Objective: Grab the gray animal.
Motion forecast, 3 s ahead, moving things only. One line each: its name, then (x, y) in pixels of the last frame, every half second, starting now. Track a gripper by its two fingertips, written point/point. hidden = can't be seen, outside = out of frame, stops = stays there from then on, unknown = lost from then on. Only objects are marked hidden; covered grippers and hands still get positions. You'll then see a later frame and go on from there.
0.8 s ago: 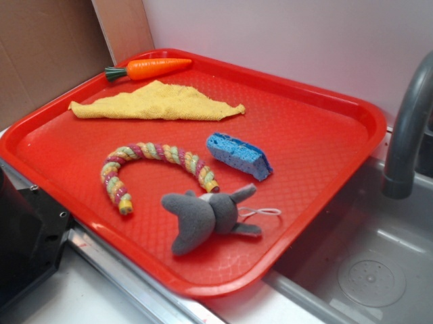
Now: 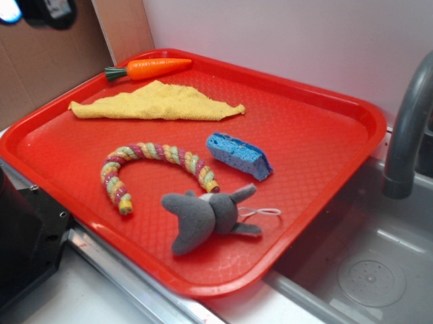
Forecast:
gray plush bunny: (206, 219) (207, 218) (207, 217) (209, 218) (205, 212) (163, 151) (124, 93)
robot's right gripper: (21, 24)/(62, 28) (102, 102)/(153, 106) (173, 169)/(226, 187) (198, 214)/(246, 243) (209, 229)/(246, 251) (162, 143)/(197, 155) (98, 87)/(135, 90)

